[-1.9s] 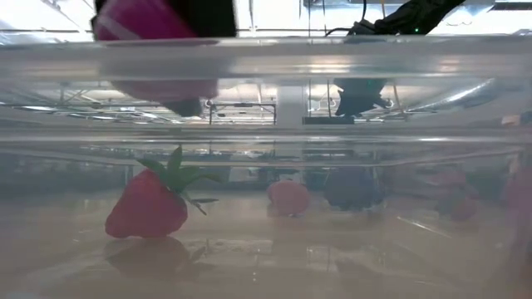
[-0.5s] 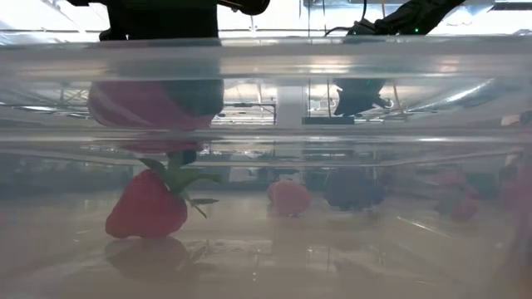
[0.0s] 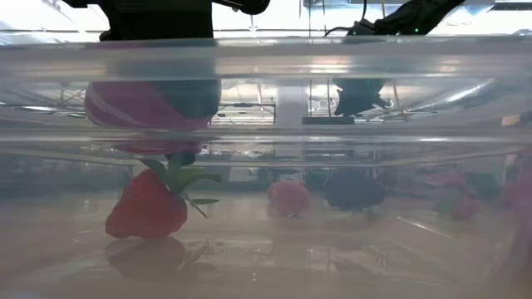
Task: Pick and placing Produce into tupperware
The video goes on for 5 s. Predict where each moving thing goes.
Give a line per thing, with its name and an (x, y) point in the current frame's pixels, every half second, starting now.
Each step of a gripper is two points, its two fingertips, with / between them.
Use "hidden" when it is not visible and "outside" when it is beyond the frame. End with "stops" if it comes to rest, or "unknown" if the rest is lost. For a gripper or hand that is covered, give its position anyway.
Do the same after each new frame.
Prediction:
purple striped toy onion: (149, 98) (148, 98) (151, 97) (155, 91) (157, 82) (150, 78) (190, 166) (251, 184) (289, 182) stops
left gripper: (201, 119)/(181, 166) (203, 118)/(181, 166) (210, 115)/(181, 165) (216, 107)/(185, 164) (222, 96)/(188, 160) (216, 92)/(183, 161) (222, 93)/(169, 140) (222, 75)/(166, 98) (212, 52)/(177, 54) (203, 26)/(182, 33) (174, 53)/(149, 68)
right gripper: (335, 115)/(349, 116) (335, 115)/(349, 116) (335, 115)/(349, 116) (335, 115)/(349, 116) (335, 115)/(349, 116) (336, 115)/(350, 116) (336, 115)/(350, 116) (335, 115)/(349, 116) (333, 114)/(347, 116) (327, 111)/(338, 114) (316, 105)/(322, 109)

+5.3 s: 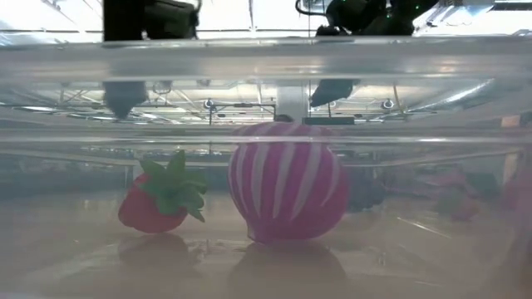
dark purple toy grape bunch: (354, 189) (354, 189) (354, 189) (354, 189) (354, 189) (354, 189) (354, 189) (353, 189) (352, 189) (350, 186) (329, 110)
left gripper: (121, 118)/(126, 113) (76, 121)/(87, 117) (84, 123)/(93, 118) stops
right gripper: (310, 100)/(314, 106) (329, 95)/(333, 100) (340, 115)/(348, 115) (346, 136)/(359, 134) (346, 150)/(362, 148) (340, 173)/(364, 175) (337, 187)/(364, 191) (337, 192)/(362, 195) (337, 197)/(359, 200) (336, 194)/(358, 197) (319, 120)/(339, 123)

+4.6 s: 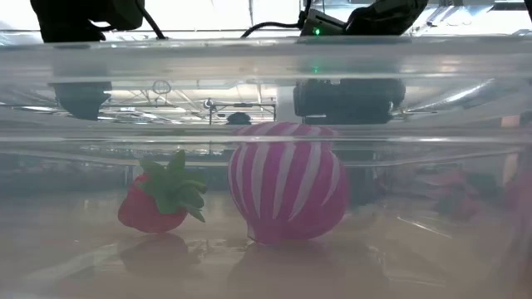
dark purple toy grape bunch: (350, 185) (324, 91) (314, 13) hidden (244, 1) (283, 12) (316, 26) (338, 46) (346, 48) (345, 37) (343, 22)
right gripper: (336, 194)/(357, 197) (314, 101)/(335, 105) (306, 23)/(327, 27) (295, 14)/(284, 2) (276, 37)/(209, 20) (278, 70)/(253, 41) (285, 100)/(290, 54) (302, 125)/(319, 54) (306, 126)/(331, 47) (300, 112)/(332, 36) (295, 104)/(331, 21)

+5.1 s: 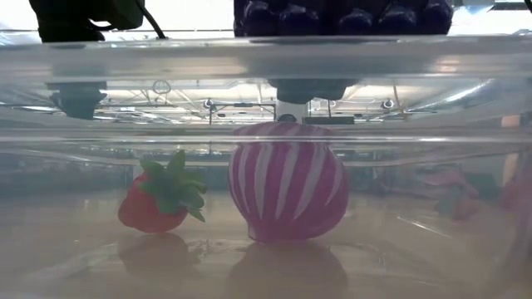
purple striped toy onion: (288, 182) (288, 182) (288, 182) (287, 182) (282, 182) (277, 183) (276, 183) (273, 182) stops
red toy strawberry with green leaves: (161, 195) (161, 195) (161, 195) (161, 195) (160, 196) (159, 196) (159, 196) (173, 195) (183, 194) stops
dark purple toy grape bunch: (343, 19) (346, 12) (332, 17) (327, 48) (323, 104) (320, 160) (318, 171) (322, 178) (325, 183) stops
clear plastic tupperware container: (266, 174) (266, 174) (266, 174) (266, 174) (266, 174) (266, 174) (266, 174) (260, 177) (256, 179) stops
left gripper: (81, 123)/(90, 119) (81, 123)/(90, 119) (81, 123)/(90, 119) (81, 123)/(90, 119) (81, 123)/(90, 119) (81, 123)/(90, 119) (84, 123)/(93, 119) (89, 126)/(96, 122) (96, 129)/(103, 126) (107, 132)/(114, 128) (114, 133)/(121, 130)
right gripper: (294, 103)/(331, 18) (295, 99)/(333, 12) (286, 97)/(319, 13) (291, 111)/(314, 31) (290, 108)/(313, 42) (289, 105)/(313, 52) (277, 107)/(309, 65) (272, 72)/(248, 36) (277, 61)/(255, 44) (283, 100)/(292, 98) (287, 143)/(300, 145)

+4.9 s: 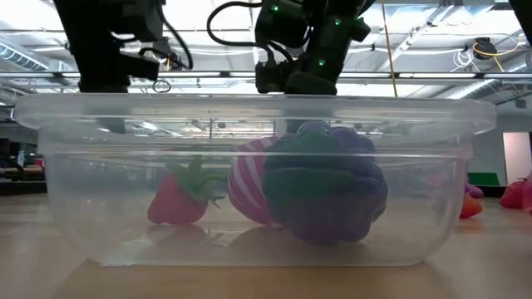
right gripper: (288, 141)/(301, 143) (280, 149)/(294, 151) (278, 166)/(297, 168) (276, 182)/(299, 184) (274, 195)/(300, 198) (271, 197)/(296, 199) (273, 197)/(295, 200) (276, 197)/(295, 200) (278, 196)/(295, 198) (279, 165)/(294, 168) (301, 68)/(328, 74)

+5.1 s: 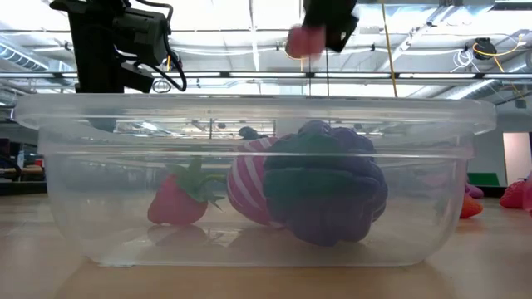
small pink toy fruit: (306, 42) (347, 49) (343, 130) hidden hidden hidden hidden hidden hidden hidden hidden
left gripper: (106, 132)/(113, 129) (107, 132)/(114, 129) (107, 132)/(114, 129) (107, 132)/(114, 129) (107, 132)/(114, 129) (133, 133)/(140, 130) (160, 122)/(164, 126) (200, 78)/(185, 113) (252, 95)/(235, 129) (270, 139)/(245, 149) (278, 153)/(248, 159)
right gripper: (306, 45)/(337, 52) (339, 63)/(367, 79) (329, 145)/(355, 153) (320, 138)/(353, 146) (289, 83)/(332, 86) (282, 68)/(312, 69) (276, 56)/(296, 56) outside outside outside outside

